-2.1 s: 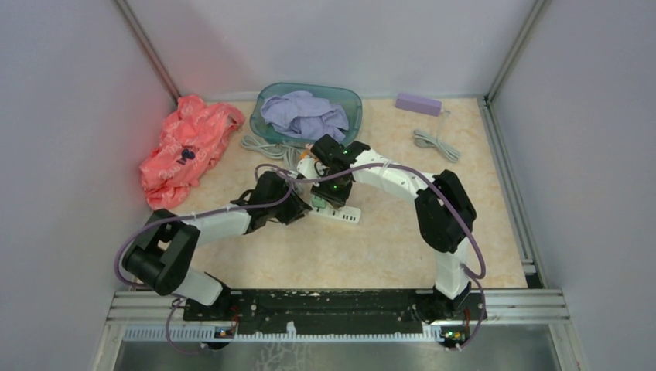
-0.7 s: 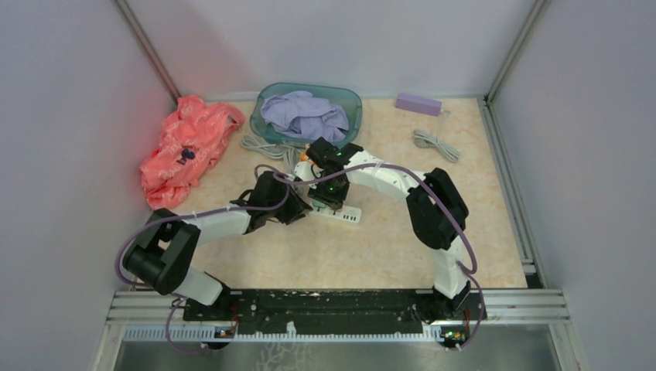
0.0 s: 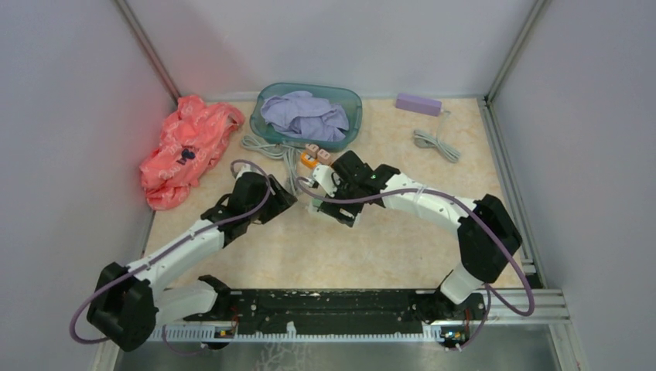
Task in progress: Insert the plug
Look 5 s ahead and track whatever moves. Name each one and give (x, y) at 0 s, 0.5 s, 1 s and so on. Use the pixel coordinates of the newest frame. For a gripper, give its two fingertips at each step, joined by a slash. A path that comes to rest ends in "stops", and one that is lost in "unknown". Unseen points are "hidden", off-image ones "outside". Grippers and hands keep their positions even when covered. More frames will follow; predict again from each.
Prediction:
purple power strip: (418, 104) (418, 104) (418, 104) (418, 104) (418, 104) (418, 104) (418, 104) (418, 105) (413, 116) (407, 132) (399, 150)
white power strip: (334, 211) (332, 211) (331, 210) (323, 204) stops
green plug: (320, 201) (320, 198) (320, 197) (310, 189) stops
yellow plug: hidden (333, 202) (333, 201) (323, 192) stops
bundled grey power cord: (436, 146) (436, 146) (436, 146) (436, 146) (436, 146) (436, 146) (436, 146) (434, 149) (419, 170) (405, 195) (397, 221)
robot's left gripper: (280, 208)/(295, 198) (242, 176)/(270, 166) (222, 170)/(254, 165) (216, 170)/(248, 164) (211, 170)/(243, 163) stops
robot's right gripper: (340, 220)/(349, 199) (344, 228)/(356, 208) (345, 219)/(354, 207) (334, 209)/(342, 197) (339, 192)/(357, 174) (392, 147)/(417, 139) (424, 135)/(445, 137) (433, 129)/(443, 131) (428, 147)/(429, 147) (402, 179)/(403, 179) (395, 208)/(396, 208)

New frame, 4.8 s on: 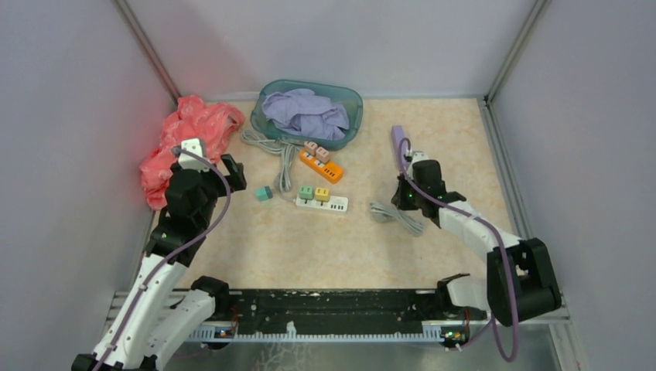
purple power strip: (401, 148) (397, 155) (397, 155) (397, 156) (397, 147) (387, 133) (350, 154) (320, 190) (315, 211) (318, 222) (316, 228)
bundled grey power cord: (397, 217) (399, 228) (399, 229) (399, 229) (399, 229) (400, 224) (398, 224) hidden hidden (399, 238) (402, 237)
robot's right gripper: (394, 200)/(394, 200) (393, 204)/(406, 204) (403, 165)/(420, 165) (394, 162)/(411, 160) (401, 164)/(408, 162) (395, 146)/(402, 141) (364, 169)/(371, 162) (337, 204)/(341, 195) (327, 229)/(328, 220) (334, 227)/(335, 220) (334, 243)/(335, 227)

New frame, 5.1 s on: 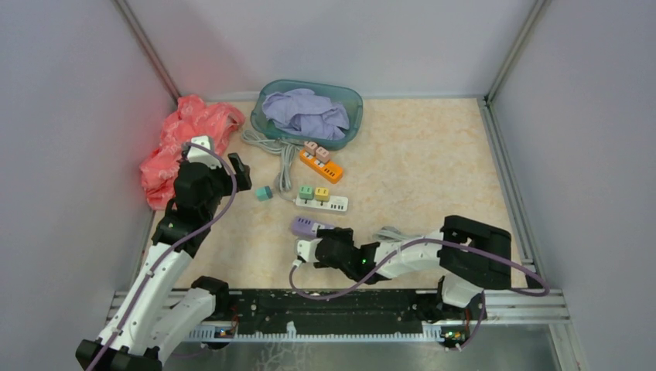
teal plug: (263, 193) (263, 193) (263, 193) (263, 193) (263, 193) (266, 191) (269, 189) (272, 187) (281, 186) (283, 189) (293, 191)
robot's left gripper: (216, 172)/(246, 166) (220, 173)/(250, 168) (240, 181)/(268, 177) (249, 180)/(274, 185) (259, 184)/(278, 191) (266, 193)/(274, 197) (267, 192)/(275, 194) (273, 181)/(281, 179) (281, 181)/(287, 176) (281, 186)/(285, 179) (292, 188)/(295, 181)
robot's right gripper: (334, 245)/(336, 228) (328, 253)/(333, 228) (327, 233)/(341, 207) (329, 233)/(344, 207) (329, 232)/(344, 206) (329, 232)/(344, 206) (329, 232)/(344, 206) (329, 230)/(345, 204) (320, 221)/(335, 194) (304, 211)/(317, 183) (291, 206)/(300, 181)

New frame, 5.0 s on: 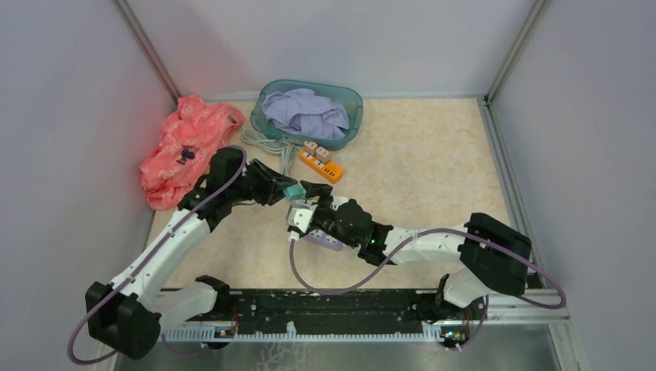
robot's left gripper: (292, 189)/(296, 181) (295, 192)/(298, 184) (296, 193)/(298, 185) (291, 197)/(296, 182) (285, 202)/(298, 191) (283, 216)/(301, 209) (288, 229)/(306, 224) (291, 229)/(307, 225) stops
robot's right gripper: (291, 206)/(300, 181) (293, 198)/(298, 186) (296, 196)/(299, 187) (306, 202)/(308, 194) (321, 210)/(323, 202) (332, 228)/(334, 220) (334, 236)/(337, 228) stops

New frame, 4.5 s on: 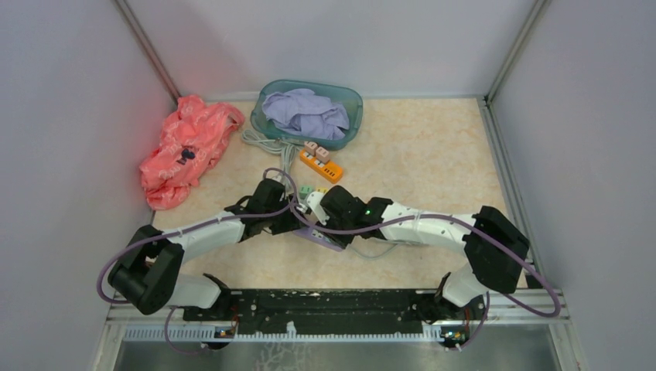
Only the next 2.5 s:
robot's left gripper: (293, 228)/(308, 224) (294, 228)/(308, 224) (293, 228)/(308, 224) (284, 231)/(303, 225) (265, 210)/(290, 202) (220, 189)/(250, 179)
robot's right gripper: (333, 241)/(337, 234) (332, 240)/(336, 233) (334, 242)/(337, 235) (331, 239)/(334, 232) (330, 236)/(343, 215) (367, 191)/(397, 177)

